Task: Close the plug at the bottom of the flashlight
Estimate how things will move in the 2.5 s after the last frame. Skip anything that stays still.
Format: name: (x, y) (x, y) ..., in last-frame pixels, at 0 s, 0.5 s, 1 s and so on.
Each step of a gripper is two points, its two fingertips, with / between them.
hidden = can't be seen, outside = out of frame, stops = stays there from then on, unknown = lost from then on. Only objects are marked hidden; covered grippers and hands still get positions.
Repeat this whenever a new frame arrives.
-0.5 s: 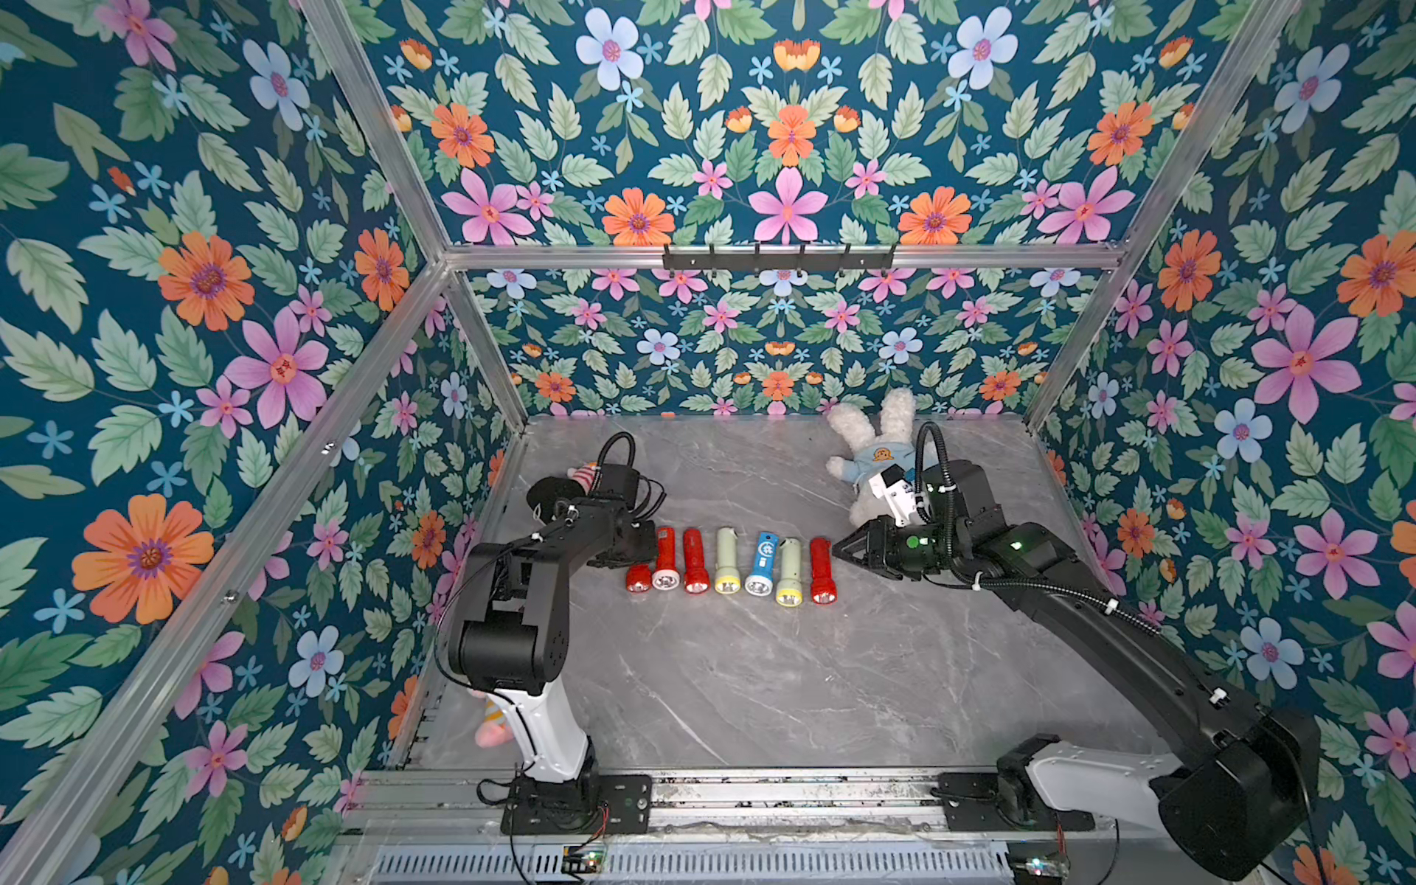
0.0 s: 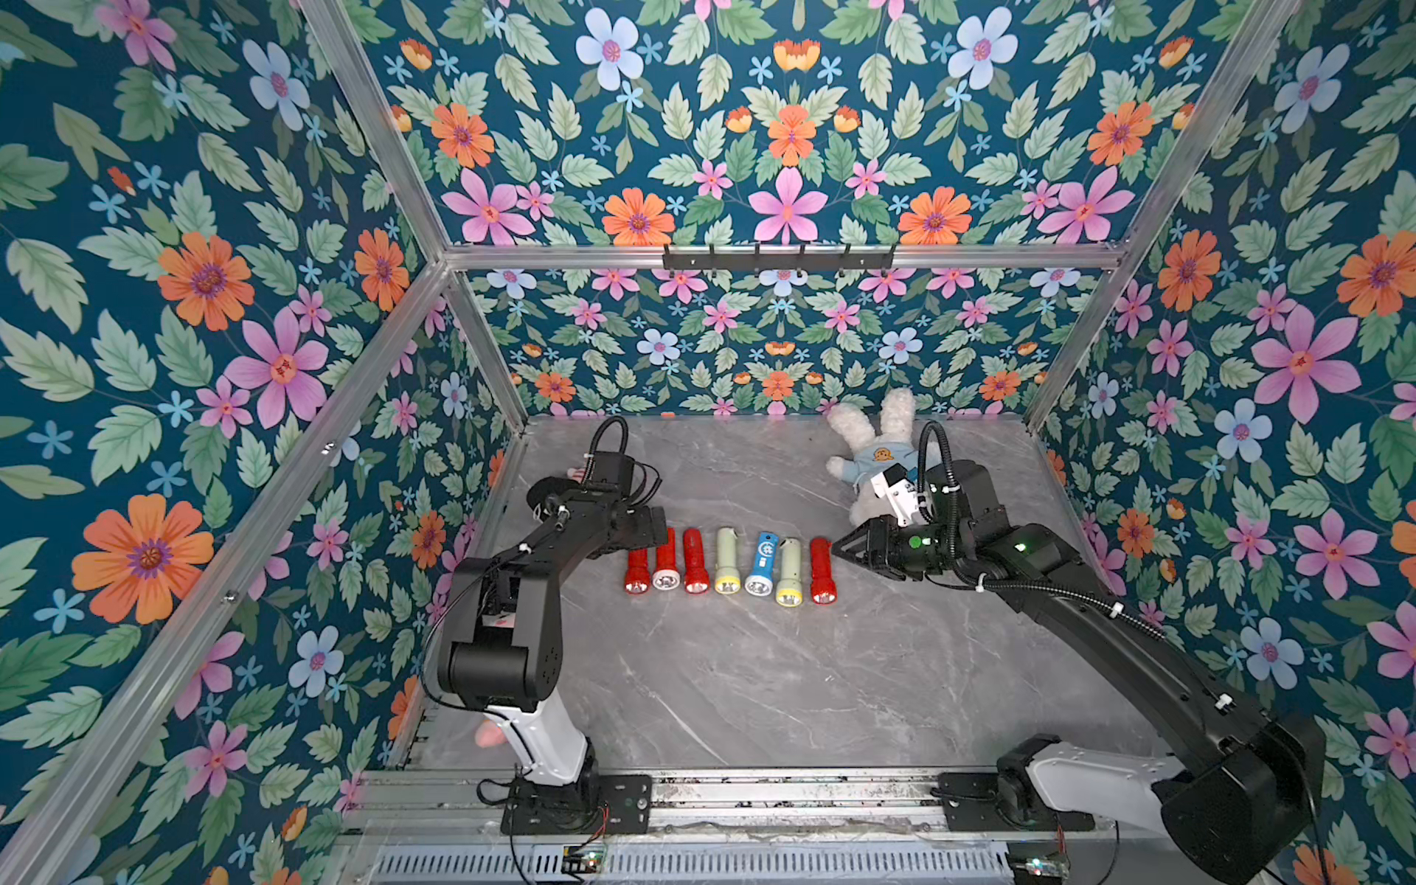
robot's left gripper: (610, 542)/(659, 533) (591, 484)/(646, 475) (598, 509)/(647, 497) (581, 518)/(633, 512) (562, 557)/(615, 547) (548, 548)/(602, 537)
robot's right gripper: (833, 548)/(844, 554) (880, 513)/(924, 515) (939, 540)/(995, 548) (947, 558)/(1000, 567) (941, 540)/(992, 546) (944, 541)/(996, 547)

